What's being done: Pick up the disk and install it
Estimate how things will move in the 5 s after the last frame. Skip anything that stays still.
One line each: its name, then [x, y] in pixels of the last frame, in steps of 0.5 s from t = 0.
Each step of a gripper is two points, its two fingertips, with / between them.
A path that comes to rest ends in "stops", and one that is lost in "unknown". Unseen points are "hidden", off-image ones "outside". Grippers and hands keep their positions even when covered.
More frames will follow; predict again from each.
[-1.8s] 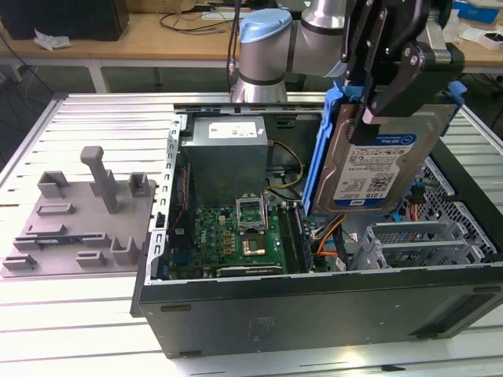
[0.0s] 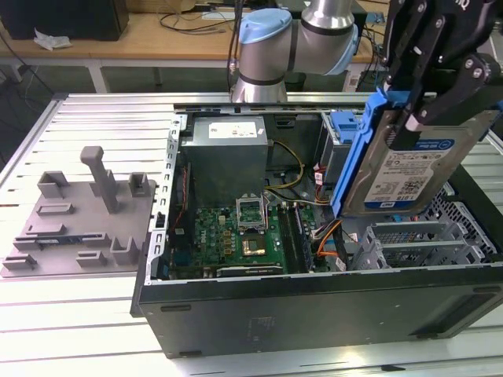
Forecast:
hard disk in blue caddy: [410, 153] [421, 154] [432, 154] [446, 155] [457, 155] [465, 156] [465, 157] [466, 157] [467, 158] [466, 160] [465, 162]
gripper: [386, 124]/[397, 144] [397, 125]/[409, 145] [411, 126]/[424, 146] [425, 126]/[439, 146] [439, 127]/[453, 147] [448, 127]/[463, 146] [449, 127]/[464, 146] [449, 127]/[464, 147] [448, 129]/[462, 149] [446, 131]/[461, 151] [445, 133]/[460, 153]

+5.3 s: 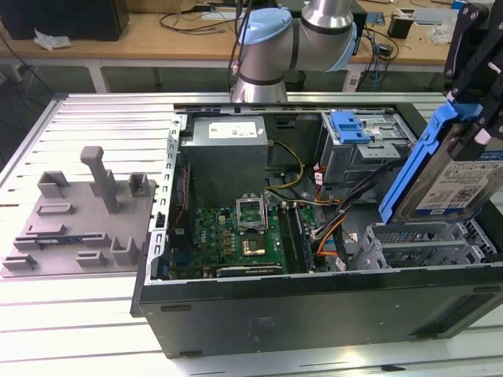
hard disk in blue caddy: [464, 163] [463, 165] [462, 167] [461, 169] [460, 171] [459, 173] [459, 175] [459, 177] [458, 179] stops
gripper: [445, 134]/[459, 154] [444, 136]/[459, 156] [443, 138]/[458, 158] [442, 140]/[456, 160] [441, 142]/[455, 162] [440, 144]/[454, 164] [440, 146]/[454, 166] [441, 148]/[455, 168] [441, 150]/[455, 170] stops

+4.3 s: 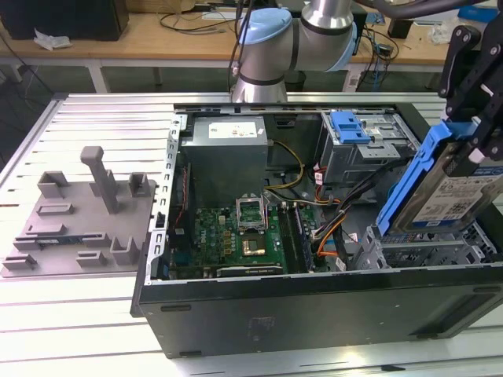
hard disk in blue caddy: [458, 180] [457, 181] [456, 183] [455, 184] [454, 186] [453, 188] [452, 190] [450, 193] [449, 195] [447, 198] [445, 200]
gripper: [440, 151]/[454, 171] [439, 152]/[453, 173] [438, 153]/[452, 174] [437, 156]/[451, 176] [437, 157]/[451, 177] [436, 158]/[450, 178] [434, 161]/[448, 182] [432, 165]/[446, 185] [431, 167]/[444, 188] [429, 170]/[442, 191] [428, 173]/[440, 193]

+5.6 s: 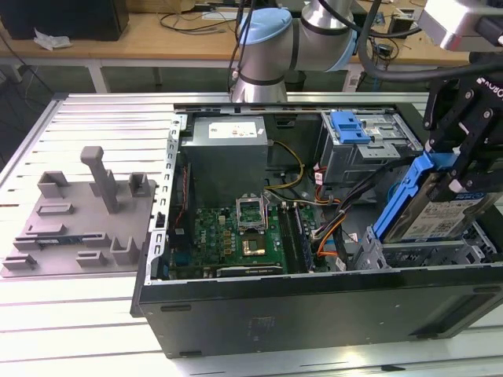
hard disk in blue caddy: [443, 203] [441, 206] [439, 210] [437, 213] [434, 217] [432, 219] [429, 224] [424, 230] stops
gripper: [425, 177]/[438, 197] [423, 180]/[435, 200] [421, 184]/[433, 204] [419, 187]/[430, 207] [417, 191]/[428, 211] [414, 195]/[425, 215] [413, 197]/[424, 217] [412, 195]/[425, 220] [411, 195]/[425, 220] [412, 195]/[425, 220] [416, 187]/[431, 212]

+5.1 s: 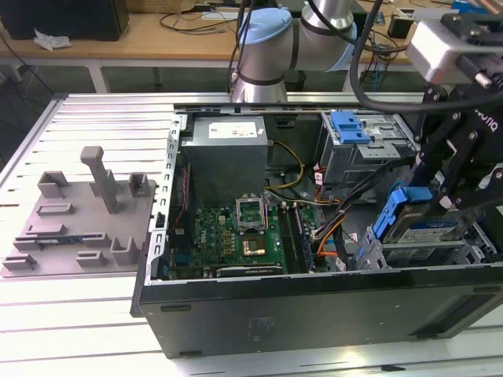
hard disk in blue caddy: [424, 230] [420, 236] [416, 242] [411, 249] [407, 255] stops
gripper: [417, 186]/[432, 211] [420, 180]/[436, 205] [421, 179]/[436, 205] [421, 179]/[436, 205] [421, 179]/[436, 205] [415, 170]/[430, 194] [411, 164]/[424, 187] [408, 159]/[421, 181] [406, 155]/[418, 176] [404, 151]/[416, 171] [404, 148]/[416, 167]

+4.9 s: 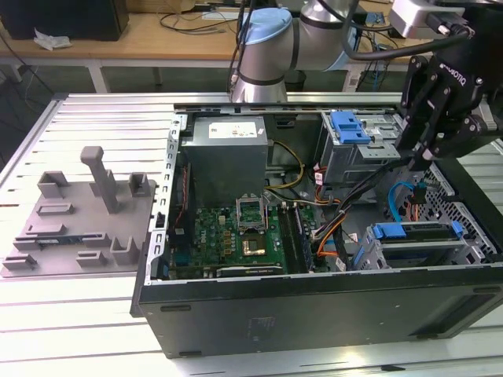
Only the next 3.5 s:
gripper: [404, 149]/[416, 168] [405, 146]/[417, 165] [411, 144]/[422, 163] [420, 145]/[431, 163] [432, 145]/[444, 163] [438, 144]/[449, 162] [434, 147]/[446, 164] [433, 155]/[447, 170]

